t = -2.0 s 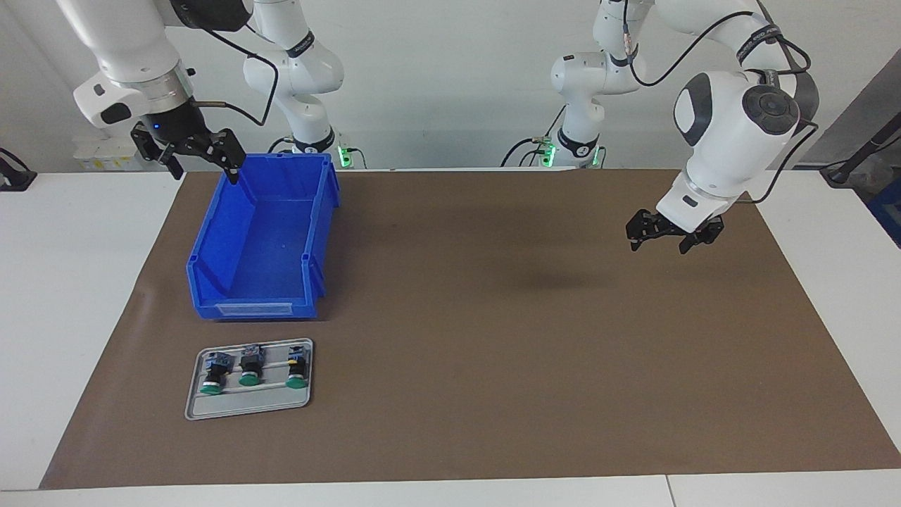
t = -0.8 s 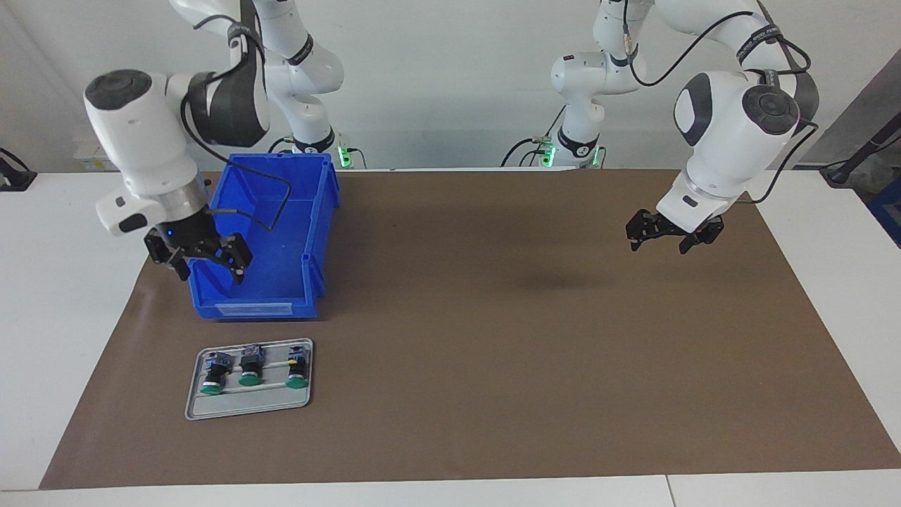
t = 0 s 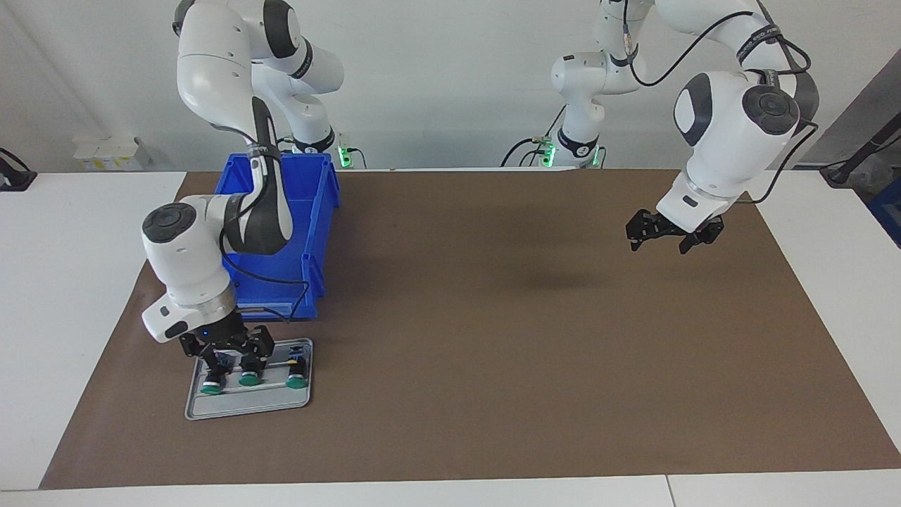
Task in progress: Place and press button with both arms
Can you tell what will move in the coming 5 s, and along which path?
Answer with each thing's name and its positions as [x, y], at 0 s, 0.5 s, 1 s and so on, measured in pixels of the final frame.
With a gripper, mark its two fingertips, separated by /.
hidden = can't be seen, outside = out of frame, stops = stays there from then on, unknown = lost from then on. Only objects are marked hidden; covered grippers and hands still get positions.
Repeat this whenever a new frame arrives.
green push button: [251, 366] [251, 366] [250, 368] [247, 373] [328, 338] [409, 303] [475, 290] [505, 287] [531, 284] stops
robot's left gripper: [637, 247]/[682, 250] [637, 247]/[682, 250] [637, 247]/[682, 250] [637, 247]/[682, 250] [637, 247]/[682, 250] [637, 247]/[682, 250] [632, 247]/[677, 250] [630, 246]/[676, 255] [619, 252]/[661, 271] [616, 249]/[656, 274] [596, 252]/[627, 284]
robot's right gripper: [223, 369]/[265, 369] [235, 369]/[269, 367] [240, 373]/[258, 372] [231, 372]/[246, 380] [301, 332]/[303, 348] [412, 297]/[412, 313] [479, 286]/[480, 299] [520, 280]/[521, 292] [527, 283]/[529, 295] [525, 276]/[531, 300] [487, 270]/[500, 297]

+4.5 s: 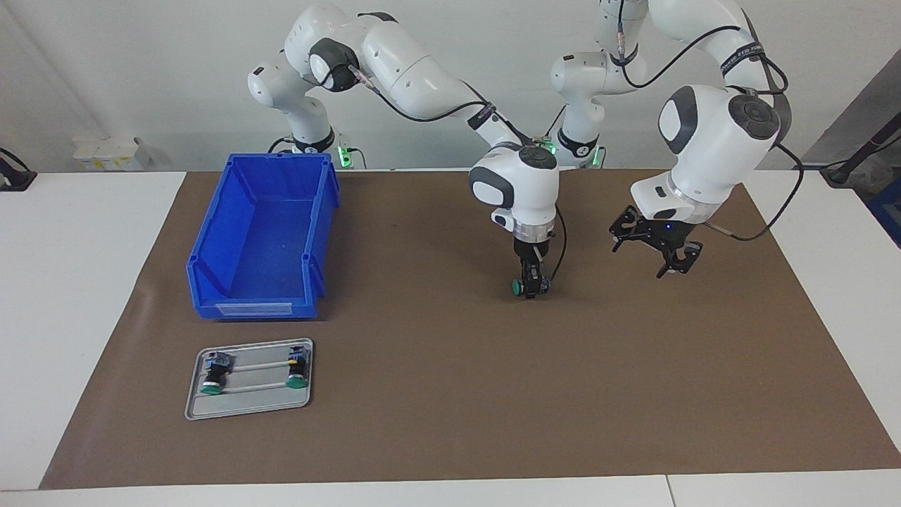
robot's left gripper: [616, 249]/[656, 274] [595, 252]/[626, 284] [549, 255]/[572, 285] [531, 266]/[551, 295] [518, 276]/[535, 304] [516, 278]/[531, 306] [519, 278]/[531, 304] [521, 287]/[526, 300] [520, 289]/[526, 299] [512, 292]/[519, 303] [519, 286]/[526, 298]
robot's right gripper: [525, 276]/[531, 300] [484, 270]/[497, 297] [362, 284]/[387, 310] [258, 276]/[300, 293] [196, 204]/[245, 214] [170, 172]/[222, 182] [174, 176]/[226, 184] [168, 182]/[221, 189] [161, 181]/[213, 189] [169, 187]/[220, 195] [172, 187]/[224, 195]

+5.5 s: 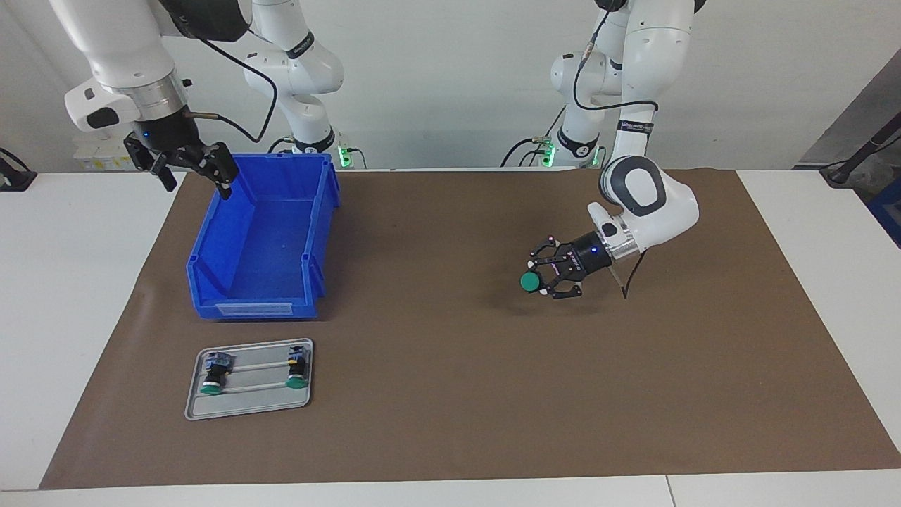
green push button: [534, 286] [528, 265] [529, 257] stops
robot's left gripper: [521, 278]/[528, 291] [519, 261]/[524, 274] [520, 250]/[524, 262] [522, 250]/[526, 262] [519, 251]/[523, 263] [513, 251]/[516, 263] [513, 250]/[516, 263] [514, 245]/[520, 268] [519, 236]/[527, 269] [536, 238]/[542, 276] [561, 235]/[564, 281]

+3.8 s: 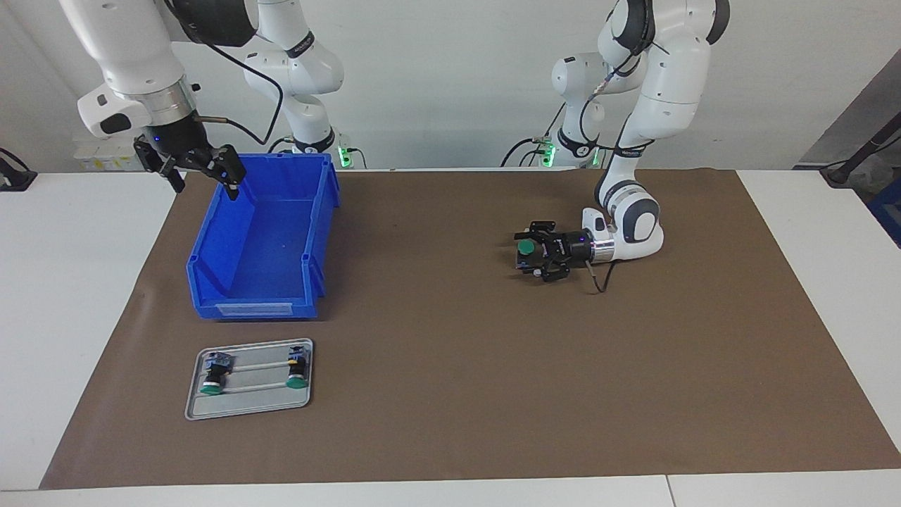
robot's left gripper: [516, 240]/[524, 272] [529, 236]/[537, 271] [548, 237]/[551, 279] [571, 229]/[575, 276] [562, 229]/[590, 261] [558, 231]/[587, 260] [555, 235]/[587, 259] [525, 236]/[560, 254] [520, 228]/[541, 236] [518, 227]/[518, 227] [527, 239]/[527, 239]

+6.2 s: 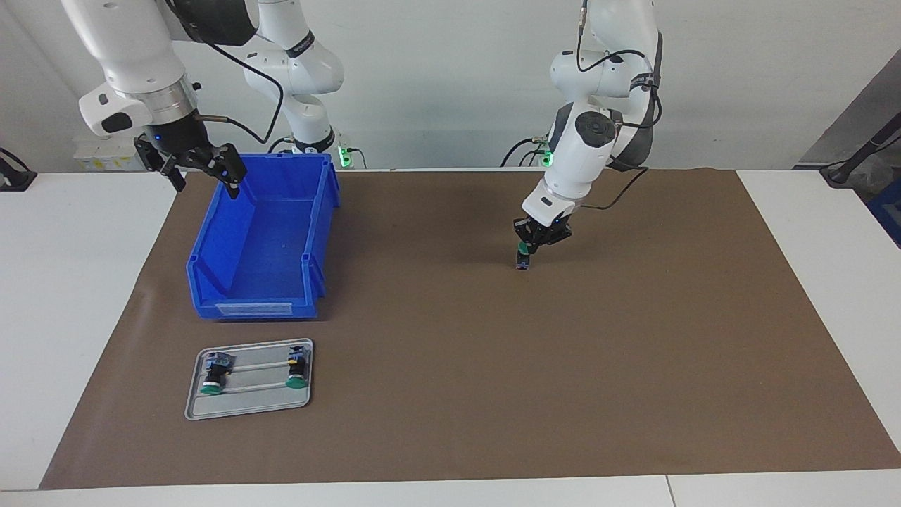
robot's left gripper: [529, 252]/[530, 252] [528, 251]/[528, 251] [528, 253]/[528, 253] [527, 253]/[527, 253] [587, 250]/[587, 250] [667, 234]/[668, 234] [672, 205]/[693, 205] [657, 201]/[706, 202] [644, 201]/[691, 202] [646, 202]/[694, 202] [654, 206]/[702, 205]

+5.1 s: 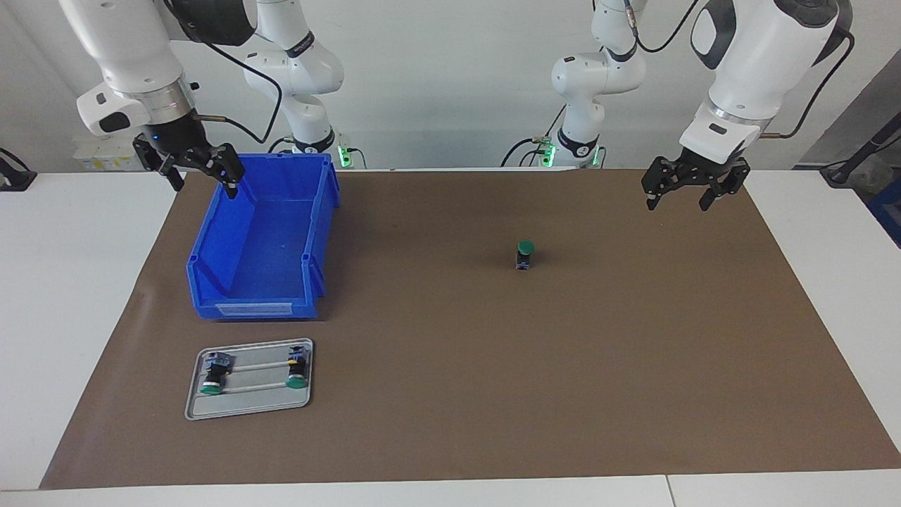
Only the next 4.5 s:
robot's right gripper: [181, 187]/[231, 194] [181, 187]/[231, 194] [181, 187]/[231, 194] [188, 190]/[238, 197] [319, 210]/[365, 215] [453, 236]/[493, 240] [505, 259]/[544, 264] [509, 261]/[547, 265] [506, 250]/[541, 254] [515, 254]/[531, 255]

